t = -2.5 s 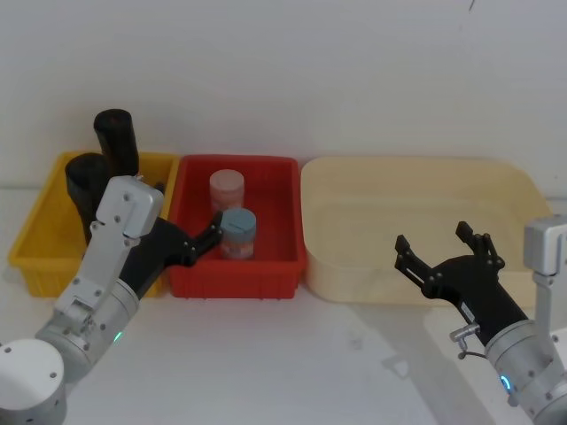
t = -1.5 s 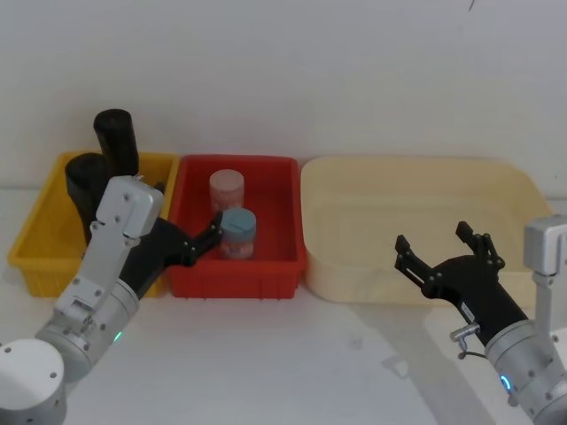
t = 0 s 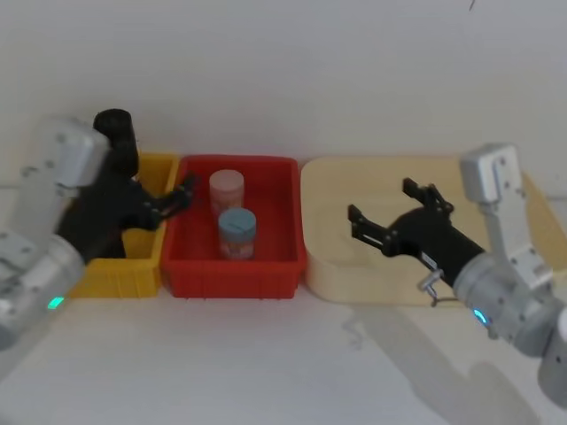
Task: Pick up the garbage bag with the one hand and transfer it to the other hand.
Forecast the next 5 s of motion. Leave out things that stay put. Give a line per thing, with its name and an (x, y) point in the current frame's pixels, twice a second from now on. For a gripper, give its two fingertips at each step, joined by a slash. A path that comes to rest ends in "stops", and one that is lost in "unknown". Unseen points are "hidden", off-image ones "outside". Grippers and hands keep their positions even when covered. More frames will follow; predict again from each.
left gripper: (124, 144)/(192, 177) (35, 151)/(97, 179) (3, 166)/(54, 193) (18, 184)/(74, 210) (37, 188)/(95, 212) (53, 182)/(111, 205) (59, 172)/(115, 195) (63, 164)/(119, 184) (69, 160)/(124, 178) stops
right gripper: (352, 209)/(407, 183) (314, 192)/(364, 161) (286, 184)/(335, 151) (279, 185)/(326, 153) (276, 184)/(322, 151) (277, 180)/(323, 147) (281, 176)/(326, 144) (281, 178)/(325, 146) (265, 186)/(308, 154) (228, 202)/(269, 169) (216, 217)/(255, 185)

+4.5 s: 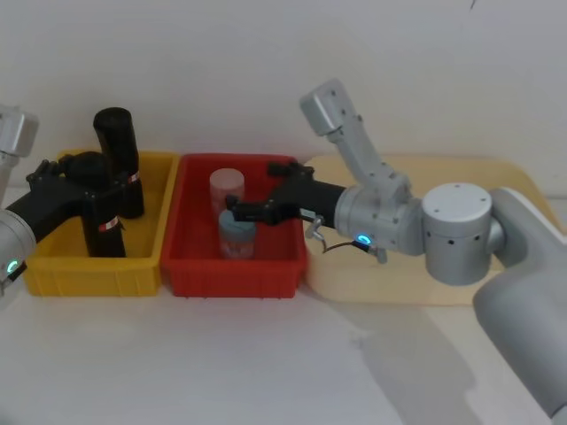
black garbage bag roll: (97, 205) (97, 205) (97, 205) (97, 205) (97, 205) (97, 205) (96, 204) (96, 203) (94, 197) (91, 143) (119, 76)
blue-lidded toothpick jar: (237, 233) (237, 233) (237, 233) (237, 233) (237, 233) (237, 233) (237, 233) (236, 233) (236, 224) (249, 169) (303, 119)
left gripper: (71, 158)/(126, 176) (71, 158)/(126, 176) (71, 158)/(126, 176) (71, 158)/(126, 176) (71, 158)/(126, 176) (73, 160)/(122, 175) (78, 163)/(116, 173) (78, 163)/(115, 172) (76, 156)/(113, 165) (70, 99)/(110, 106) (95, 28)/(137, 35)
right gripper: (229, 201)/(270, 168) (216, 216)/(256, 184) (216, 229)/(254, 196) (217, 234)/(251, 204) (220, 231)/(246, 209) (221, 231)/(245, 209) (221, 231)/(245, 209) (221, 230)/(245, 208) (219, 220)/(244, 197) (231, 162)/(257, 136) (286, 112)/(315, 84)

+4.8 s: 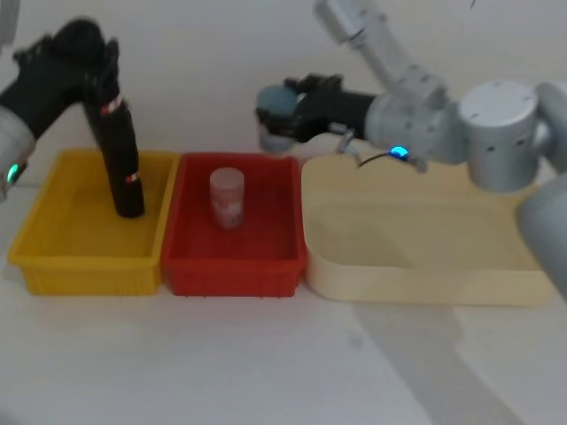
black garbage bag roll: (95, 83) (166, 63) (239, 70) (287, 93) (305, 108) (309, 113) stops
blue-lidded toothpick jar: (277, 119) (355, 119) (409, 128) (433, 143) (433, 197) (429, 208) stops
left gripper: (71, 37)/(113, 43) (144, 11)/(186, 19) (222, 12)/(261, 26) (277, 35)/(314, 53) (299, 52)/(334, 72) (304, 58)/(339, 77) stops
right gripper: (260, 113)/(287, 84) (339, 111)/(371, 83) (393, 118)/(428, 94) (418, 133)/(453, 112) (425, 146)/(468, 122) (422, 150)/(470, 123) (398, 151)/(443, 117) (364, 161)/(403, 120) (338, 166)/(374, 124) (336, 149)/(375, 114) (317, 154)/(357, 117)

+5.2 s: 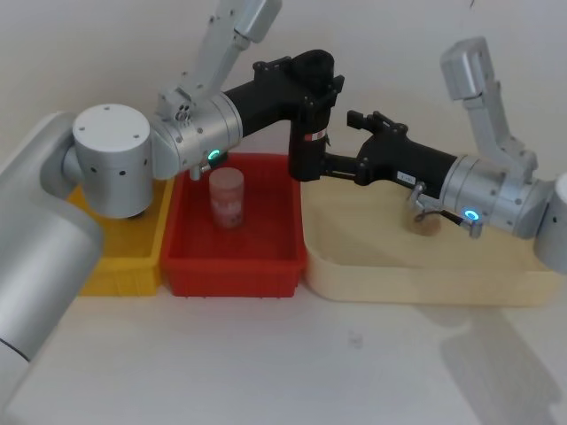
black garbage bag roll: (310, 115) (310, 115) (310, 115) (310, 115) (310, 115) (307, 116) (307, 117) (338, 110) (376, 108) (411, 124) (387, 179)
blue-lidded toothpick jar: (427, 207) (427, 207) (427, 207) (427, 207) (427, 207) (427, 207) (427, 207) (427, 207) (428, 207) (431, 208) (445, 209)
left gripper: (306, 59)/(341, 80) (306, 59)/(341, 80) (306, 59)/(341, 80) (306, 59)/(341, 80) (306, 59)/(341, 80) (306, 59)/(341, 80) (303, 57)/(346, 83) (301, 56)/(348, 86) stops
right gripper: (310, 157)/(350, 118) (302, 148)/(344, 110) (290, 140)/(334, 103) (280, 132)/(321, 99) (276, 128)/(315, 97) (278, 125)/(310, 103) (278, 125)/(310, 103) (314, 119)/(345, 97) (353, 114)/(387, 92) (391, 110)/(432, 90) (400, 113)/(449, 90)

